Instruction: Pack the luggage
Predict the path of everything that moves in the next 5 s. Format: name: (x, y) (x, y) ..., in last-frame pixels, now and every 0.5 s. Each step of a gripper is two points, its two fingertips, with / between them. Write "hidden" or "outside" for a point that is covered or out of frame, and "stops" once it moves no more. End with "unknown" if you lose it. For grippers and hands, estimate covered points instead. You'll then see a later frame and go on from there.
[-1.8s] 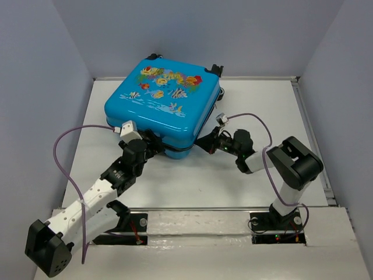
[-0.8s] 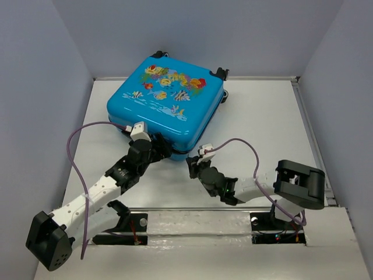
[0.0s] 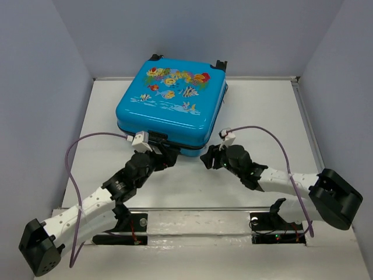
blue fish-print suitcase: (172, 105) (172, 105) (172, 105) (173, 104) (173, 104) (174, 107) (173, 116) (174, 118) (173, 122) (169, 125) (165, 125)
robot's left gripper: (162, 154)/(177, 151) (170, 156)/(186, 155) (176, 149)/(192, 148) (179, 139)/(195, 138) (177, 140)/(194, 139) (138, 107)/(157, 101) (112, 114)/(130, 106) (123, 113)/(139, 106) (135, 107)/(152, 102) (124, 110)/(142, 103) (105, 109)/(122, 99)
robot's right gripper: (200, 156)/(208, 153) (203, 150)/(210, 146) (200, 148)/(200, 148) (210, 146)/(210, 146) (186, 154)/(186, 154) (187, 162)/(187, 162) (194, 172)/(194, 172) (163, 169)/(163, 169) (127, 189)/(135, 179) (184, 159)/(199, 150) (225, 124)/(227, 125)

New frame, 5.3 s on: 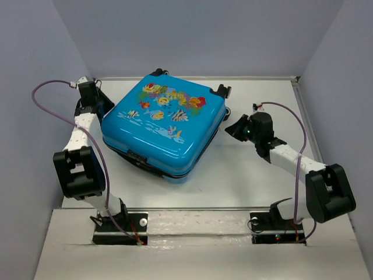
blue fish-print suitcase: (165, 125) (168, 127) (184, 127) (182, 129) stops
robot's left gripper: (108, 107)/(111, 104) (123, 122)/(123, 122) (141, 150)/(141, 150) (116, 104)/(135, 95) (115, 107)/(128, 96) (125, 107)/(135, 95) (127, 102)/(133, 92) (122, 76)/(128, 65) (119, 92)/(126, 82) (121, 100)/(128, 90) (121, 93)/(128, 83)
robot's right gripper: (225, 129)/(225, 129) (215, 130)/(215, 130) (213, 101)/(215, 101) (214, 87)/(228, 87) (219, 111)/(231, 110) (222, 116)/(234, 114) (223, 118)/(236, 116) (222, 116)/(235, 113) (221, 114)/(234, 112) (214, 124)/(227, 120) (204, 139)/(217, 131)

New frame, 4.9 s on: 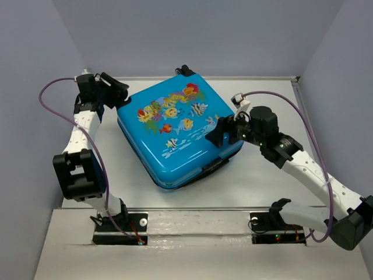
blue fish-print suitcase: (180, 128) (181, 128) (181, 128) (181, 128) (181, 127) (180, 125) (180, 117) (180, 117) (182, 116) (185, 111) (185, 111)
robot's left gripper: (121, 96)/(128, 85) (121, 91)/(128, 81) (121, 99)/(129, 87) (111, 90)/(124, 80) (133, 150)/(147, 144) (141, 155)/(154, 152) (147, 155)/(160, 152) (169, 174)/(182, 174) (179, 170)/(192, 169) (184, 157)/(199, 156) (140, 126)/(157, 120)
robot's right gripper: (205, 136)/(218, 129) (208, 147)/(216, 140) (207, 169)/(207, 168) (210, 178)/(211, 178) (205, 171)/(211, 167) (206, 165)/(208, 164) (219, 142)/(219, 142) (219, 150)/(219, 150) (199, 176)/(199, 176) (182, 195)/(182, 195) (193, 183)/(196, 181)

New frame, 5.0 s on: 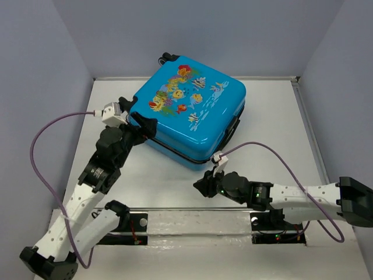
blue fish-print suitcase: (185, 111) (185, 111) (185, 111) (185, 111) (185, 111) (185, 113) (185, 114) (191, 111) stops
robot's left gripper: (139, 126)/(156, 120) (119, 113)/(131, 101) (122, 108)/(132, 95) (124, 102)/(128, 94) (124, 101)/(127, 93) (124, 101)/(128, 93) (123, 104)/(126, 95) (129, 116)/(131, 108) (133, 120)/(137, 111) (128, 111)/(132, 102) (128, 112)/(132, 103)
robot's right gripper: (193, 183)/(196, 181) (198, 187)/(203, 184) (200, 190)/(205, 186) (202, 187)/(212, 182) (205, 164)/(214, 159) (202, 163)/(205, 161) (193, 172)/(194, 172) (191, 147)/(191, 147) (212, 168)/(214, 167) (228, 162)/(237, 161) (225, 154)/(233, 152)

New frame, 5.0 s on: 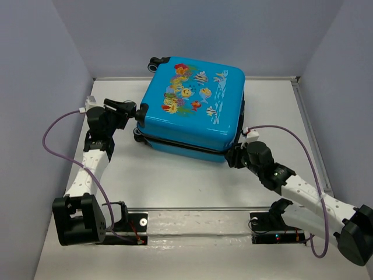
blue fish-print suitcase: (191, 108) (191, 108) (187, 110) (187, 109) (212, 111) (214, 112) (214, 112) (214, 111) (213, 110) (214, 111) (212, 114)
robot's left gripper: (128, 112)/(132, 103) (129, 113)/(133, 104) (126, 116)/(129, 108) (128, 120)/(131, 111) (154, 125)/(159, 117) (156, 127)/(162, 120) (155, 125)/(160, 118) (156, 127)/(161, 120) (156, 126)/(161, 120) (157, 127)/(163, 119) (155, 130)/(161, 122)
robot's right gripper: (225, 154)/(233, 152) (226, 156)/(226, 156) (215, 161)/(216, 161) (197, 161)/(197, 161) (174, 170)/(174, 170) (203, 170)/(213, 167) (231, 158)/(242, 159) (227, 154)/(234, 154) (232, 152)/(232, 152) (182, 158)/(182, 158) (165, 158)/(165, 158)

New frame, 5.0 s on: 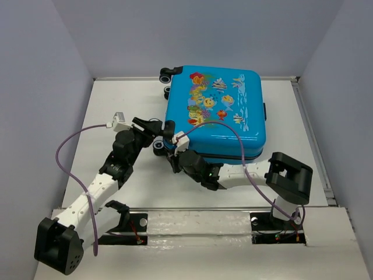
blue fish-print suitcase: (212, 114) (219, 120) (220, 126) (220, 128) (220, 128) (220, 127) (220, 126) (221, 125) (221, 123) (222, 120) (221, 114)
robot's left gripper: (155, 130)/(161, 122) (158, 135)/(168, 128) (147, 105)/(164, 98) (147, 97)/(160, 94) (150, 90)/(164, 92) (161, 88)/(167, 90) (155, 89)/(166, 94) (155, 89)/(167, 94) (166, 84)/(166, 84) (155, 104)/(155, 104) (144, 81)/(144, 81)
robot's right gripper: (165, 158)/(165, 158) (178, 169)/(178, 169) (200, 188)/(208, 181) (211, 183)/(220, 178) (216, 179)/(225, 175) (220, 173)/(229, 171) (221, 172)/(231, 170) (222, 171)/(231, 169) (225, 169)/(235, 167) (243, 158)/(246, 159) (265, 134)/(271, 139)

